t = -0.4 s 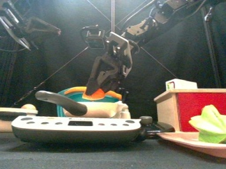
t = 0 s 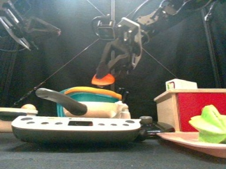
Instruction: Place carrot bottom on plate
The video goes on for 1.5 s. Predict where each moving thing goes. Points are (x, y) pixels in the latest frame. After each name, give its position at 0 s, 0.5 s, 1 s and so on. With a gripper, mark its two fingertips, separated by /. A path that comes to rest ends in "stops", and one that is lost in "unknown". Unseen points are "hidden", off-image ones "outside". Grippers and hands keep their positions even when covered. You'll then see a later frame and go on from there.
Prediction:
orange toy carrot bottom: (103, 79) (175, 60) (218, 90) (224, 109)
right gripper: (99, 77)/(101, 86) (175, 55)/(166, 70) (225, 85)/(216, 101) (225, 106)/(221, 115)

